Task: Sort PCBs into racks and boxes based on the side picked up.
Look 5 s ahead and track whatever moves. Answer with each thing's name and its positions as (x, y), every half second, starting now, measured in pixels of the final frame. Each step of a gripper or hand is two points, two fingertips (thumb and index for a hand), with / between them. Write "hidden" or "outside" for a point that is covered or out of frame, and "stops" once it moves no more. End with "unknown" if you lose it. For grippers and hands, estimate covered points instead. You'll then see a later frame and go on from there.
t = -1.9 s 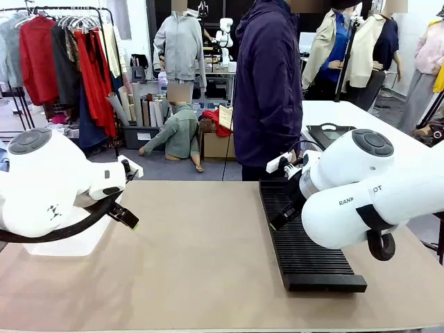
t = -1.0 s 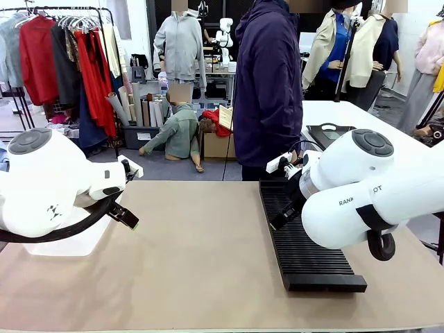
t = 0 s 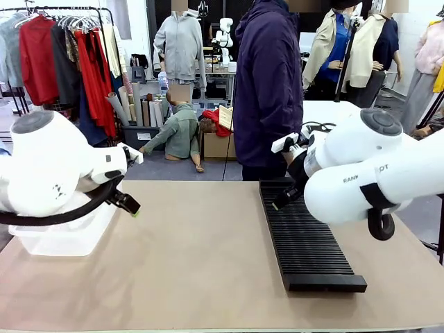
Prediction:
black tray: (336, 139) (336, 139) (336, 132) (324, 126) (292, 129) (240, 139) (209, 152) (200, 161) (201, 163) (202, 164) (197, 164)
green circuit board: hidden hidden hidden (312, 130) (281, 133) (221, 143) (189, 154) (181, 161) (184, 160) (191, 155) (191, 159)
green circuit board: hidden hidden hidden (314, 121) (298, 126) (256, 139) (229, 152) (222, 161) (223, 162) (223, 162) (219, 162)
hand on the left: outside outside (332, 128)/(333, 135) (315, 128)/(316, 135) (263, 130)/(265, 140) (190, 136)/(193, 146) (174, 145)/(163, 152) (191, 152)/(166, 157) (189, 154)/(174, 152) (191, 145)/(194, 143) (191, 147)/(195, 142)
hand on the right: outside outside (325, 111)/(328, 116) (325, 111)/(326, 116) (317, 116)/(317, 124) (283, 130)/(282, 140) (258, 144)/(257, 155) (251, 154)/(249, 165) (252, 154)/(251, 165) (252, 153)/(251, 166) (248, 152)/(247, 165)
robot's left gripper: (137, 214)/(114, 202) (139, 182)/(115, 175) (119, 160)/(98, 164) (89, 150)/(76, 164) (60, 135)/(54, 153) (55, 131)/(51, 150) stops
robot's right gripper: (297, 191)/(275, 204) (301, 178)/(278, 183) (317, 156)/(297, 151) (346, 155)/(341, 139) (381, 148)/(386, 127) (380, 153)/(392, 132) (380, 156)/(393, 135) stops

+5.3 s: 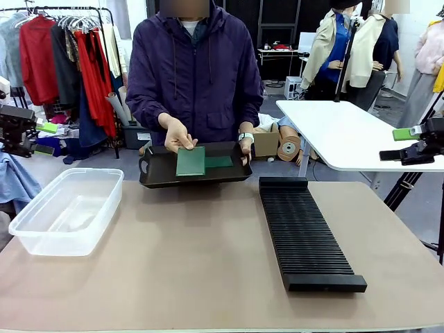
black tray: (195, 164) (191, 164) (192, 168) (197, 166) (202, 166) (204, 166) (206, 166) (206, 167) (205, 168) stops
green circuit board: (191, 161) (191, 163) (189, 168) (189, 169) (188, 171) (186, 170) (185, 171) (188, 174) stops
green circuit board: (217, 162) (214, 161) (215, 165) (219, 164) (225, 165) stops
hand on the left: (191, 148)/(196, 142) (191, 149)/(196, 142) (189, 154)/(195, 147) (190, 154)/(195, 147) (190, 157)/(196, 150) (188, 156)/(195, 149) (187, 157)/(193, 150) (188, 159)/(194, 152) stops
hand on the right: (246, 152)/(244, 164) (241, 151)/(241, 164) (243, 156)/(243, 168) (248, 155)/(247, 168) (255, 158)/(253, 170) stops
robot's left gripper: (57, 131)/(54, 150) (62, 133)/(58, 152) (93, 142)/(90, 162) (117, 148)/(116, 169) (137, 156)/(138, 177) (153, 157)/(155, 178) (171, 159)/(173, 180) (185, 162)/(186, 182) (188, 163)/(189, 177) (190, 171)/(190, 175) (190, 173)/(190, 174)

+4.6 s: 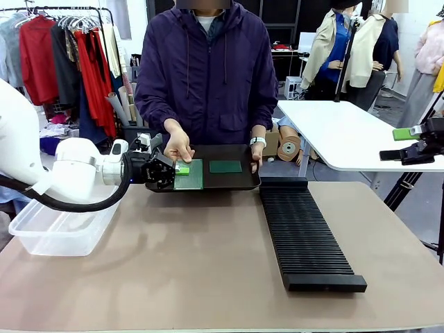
green circuit board: (188, 174) (188, 174) (188, 174) (188, 174) (188, 174) (188, 174) (188, 174) (182, 169) (159, 161) (122, 164) (95, 170)
hand on the left: (189, 161)/(194, 153) (189, 161)/(194, 153) (188, 161)/(193, 153) (176, 154)/(167, 158) (162, 152)/(155, 159) (153, 153)/(148, 161) (154, 151)/(149, 161) (158, 147)/(152, 158) (160, 149)/(152, 157) (155, 154)/(148, 156) (152, 153)/(147, 157)
robot's left gripper: (190, 172)/(190, 174) (190, 173)/(190, 174) (190, 173)/(190, 174) (190, 173)/(190, 174) (190, 173)/(190, 174) (190, 173)/(190, 174) (190, 173)/(190, 174) (187, 169)/(187, 170) (164, 157)/(163, 157) (126, 164)/(125, 164) (97, 169)/(96, 170)

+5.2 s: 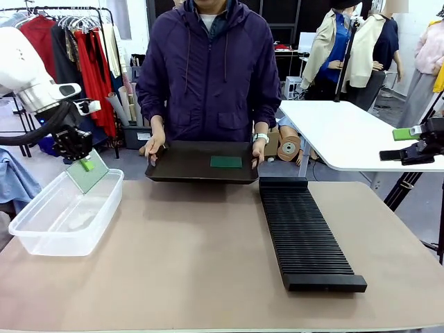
green circuit board: (87, 171) (79, 186) (81, 197) (82, 207) (87, 209) (90, 211) (85, 220) stops
hand on the right: (256, 155)/(253, 167) (253, 151)/(262, 162) (233, 152)/(250, 162) (213, 154)/(238, 162) (212, 157)/(243, 165) (213, 157)/(241, 165) (221, 156)/(240, 159) (226, 156)/(228, 152) (228, 156)/(225, 151) (228, 155)/(225, 149) (221, 147)/(220, 142)
robot's left gripper: (91, 170)/(91, 170) (83, 183)/(82, 183) (81, 199)/(80, 199) (84, 208)/(84, 208) (92, 208)/(91, 208) (95, 208)/(90, 209) (96, 201)/(79, 206) (94, 187)/(69, 191) (93, 183)/(69, 188) (95, 182)/(71, 188) (99, 161)/(84, 178)

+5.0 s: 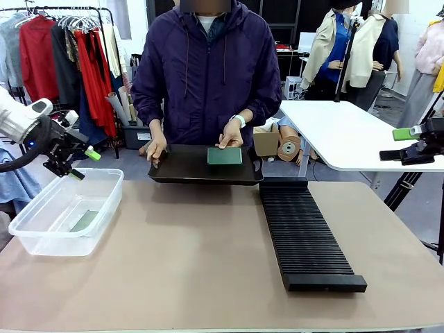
black tray: (205, 164) (203, 164) (201, 163) (198, 162) (194, 162) (194, 164) stops
green circuit board: (225, 155) (214, 146) (208, 151) (204, 155) (206, 152) (208, 154) (210, 157) (218, 160) (223, 161) (226, 162) (229, 162)
hand on the left: (155, 157)/(149, 160) (153, 156)/(147, 160) (151, 156)/(145, 160) (147, 157)/(141, 160) stops
hand on the right: (221, 147)/(220, 142) (210, 138)/(206, 137) (204, 141)/(199, 140) (200, 144)/(195, 142) (201, 142)/(196, 140) (203, 144)/(198, 142) (205, 147)/(200, 144) (212, 149)/(207, 146) (217, 151)/(212, 147) (221, 152)/(215, 148) (223, 152)/(218, 148)
robot's left gripper: (99, 161)/(84, 178) (96, 132)/(95, 157) (91, 125)/(94, 152) stops
robot's right gripper: (380, 156)/(392, 135) (380, 156)/(392, 135) (380, 156)/(392, 135) (380, 156)/(392, 135) (380, 156)/(392, 135) (374, 158)/(387, 137) (338, 162)/(348, 142) (308, 171)/(315, 153) (292, 177)/(298, 161) (274, 177)/(280, 161) (260, 174)/(264, 158)

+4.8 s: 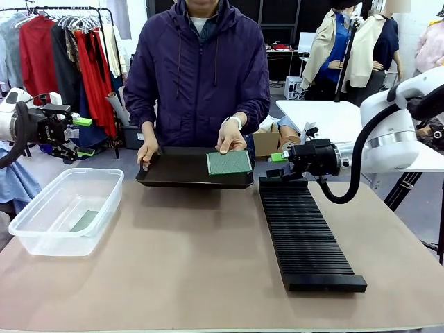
black tray: (195, 167) (194, 167) (195, 166) (195, 166) (194, 166) (193, 167) (193, 167) (192, 168) (189, 167) stops
hand on the right: (223, 152)/(217, 148) (224, 151)/(218, 148) (224, 151)/(218, 147) (223, 151)/(218, 146) (221, 149)/(216, 145) (219, 150)/(214, 146) (218, 151)/(213, 146) (218, 150)/(213, 147) (228, 150)/(225, 154) (241, 151)/(242, 164) (239, 152)/(239, 166)
robot's right gripper: (266, 174)/(271, 158) (250, 172)/(252, 156) (238, 165)/(239, 150) (237, 162)/(237, 146) (233, 159)/(232, 149) (230, 156)/(230, 155) stops

